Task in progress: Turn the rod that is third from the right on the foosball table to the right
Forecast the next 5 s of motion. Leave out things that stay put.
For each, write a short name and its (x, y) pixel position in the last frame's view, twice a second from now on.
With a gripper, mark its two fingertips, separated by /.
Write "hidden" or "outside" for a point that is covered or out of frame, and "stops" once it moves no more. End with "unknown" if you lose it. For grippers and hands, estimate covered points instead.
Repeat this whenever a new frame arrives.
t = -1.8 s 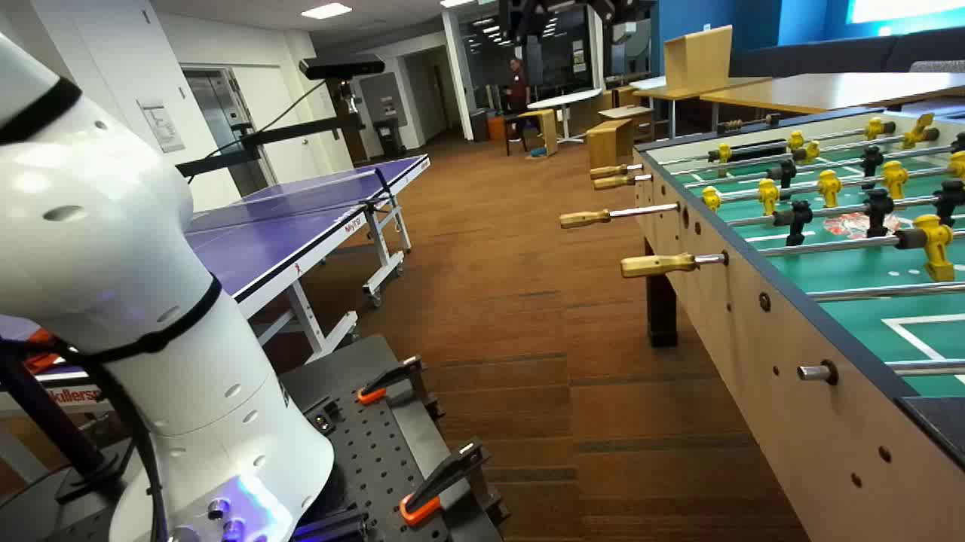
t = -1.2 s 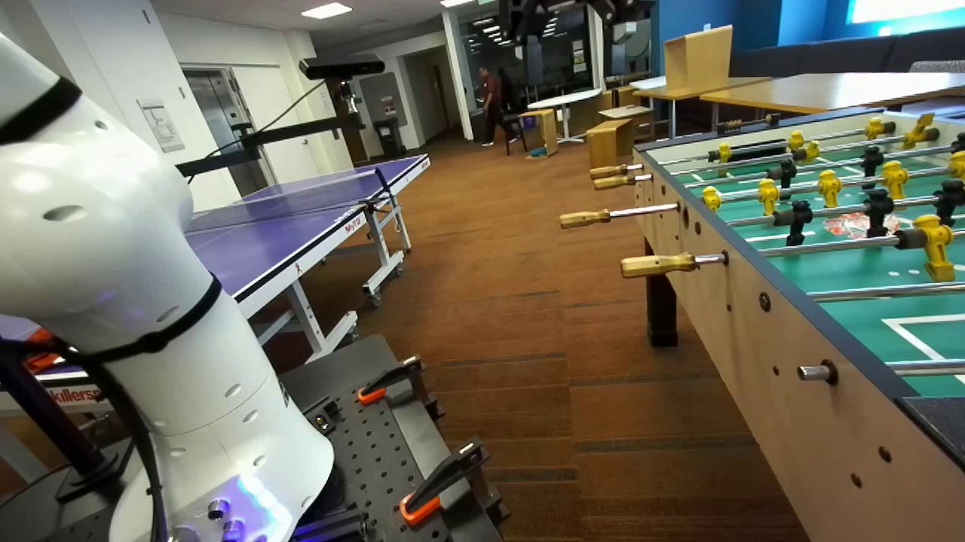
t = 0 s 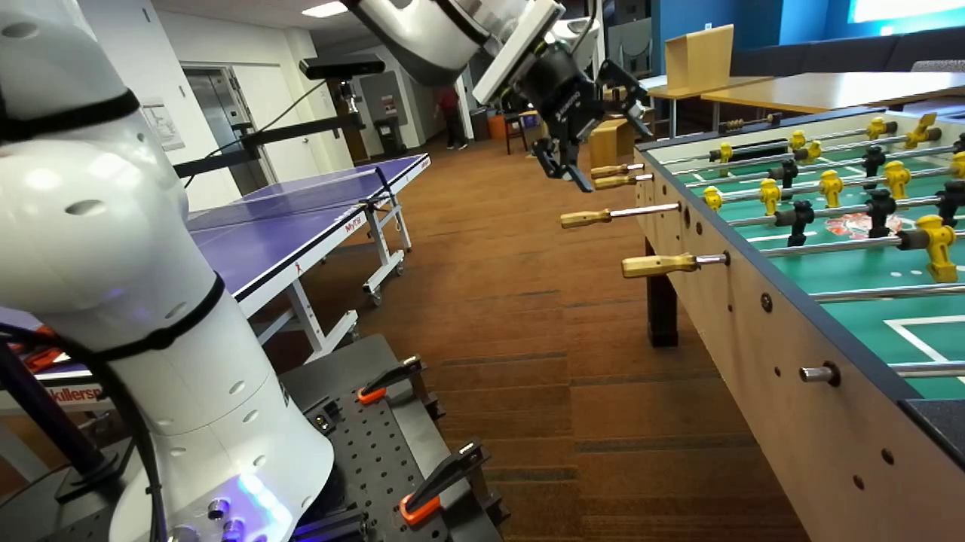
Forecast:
gripper: (646, 142)/(591, 190) (665, 160)/(612, 212) (610, 193)/(566, 238) (603, 228)/(567, 261) (606, 238)/(575, 266) (600, 237)/(572, 252) (594, 240)/(581, 238) (590, 248)/(584, 237) (586, 265)/(582, 242) (585, 283)/(585, 246) (592, 301)/(594, 259)

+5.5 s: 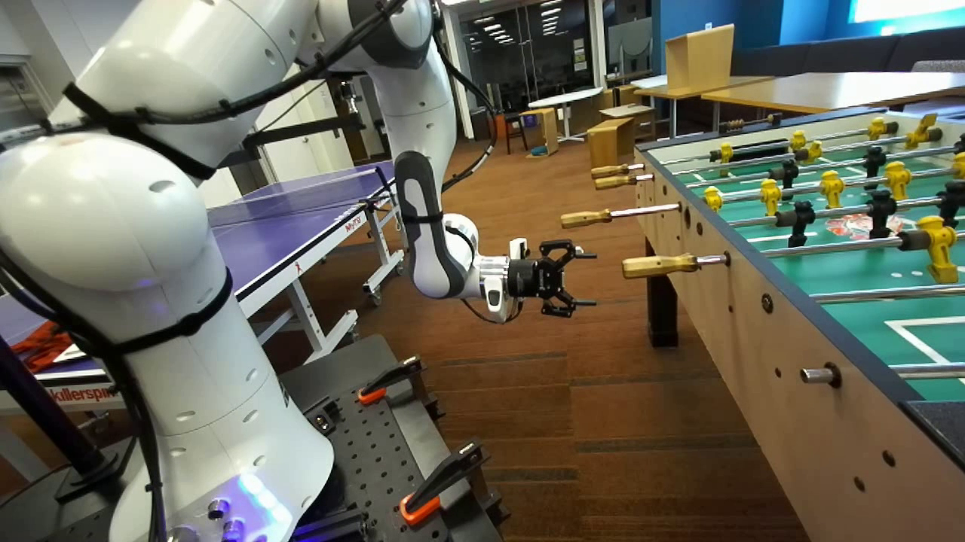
gripper: (594, 301)/(595, 258) (604, 302)/(604, 258) (620, 295)/(619, 250) (632, 290)/(629, 245) (638, 290)/(634, 246) (639, 289)/(635, 246) (644, 281)/(641, 253) (644, 276)/(643, 257) stops

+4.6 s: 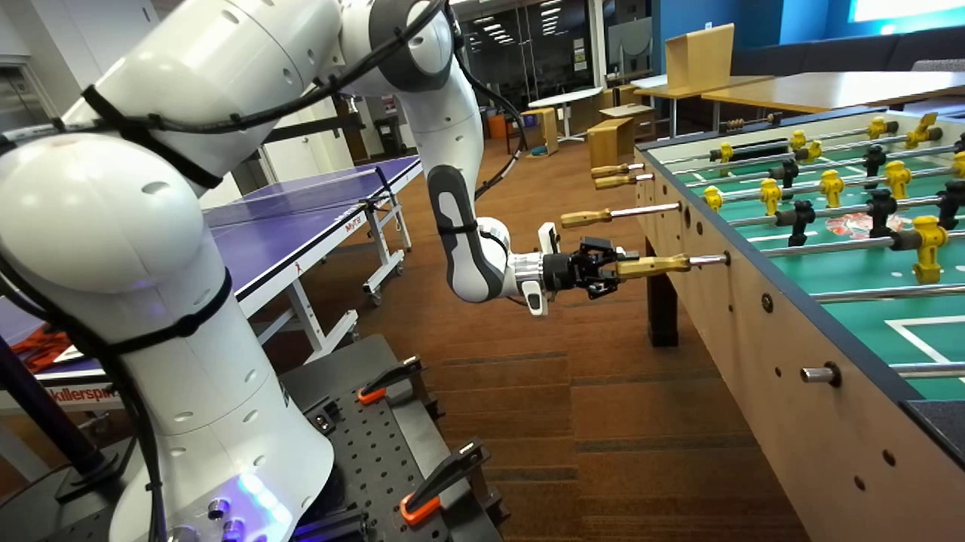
gripper: (638, 274)/(637, 258) (639, 270)/(638, 258) (639, 265)/(640, 259) (641, 260)/(642, 263) (645, 257)/(648, 266) (645, 256)/(648, 267) (646, 256)/(648, 271) (646, 256)/(649, 274) stops

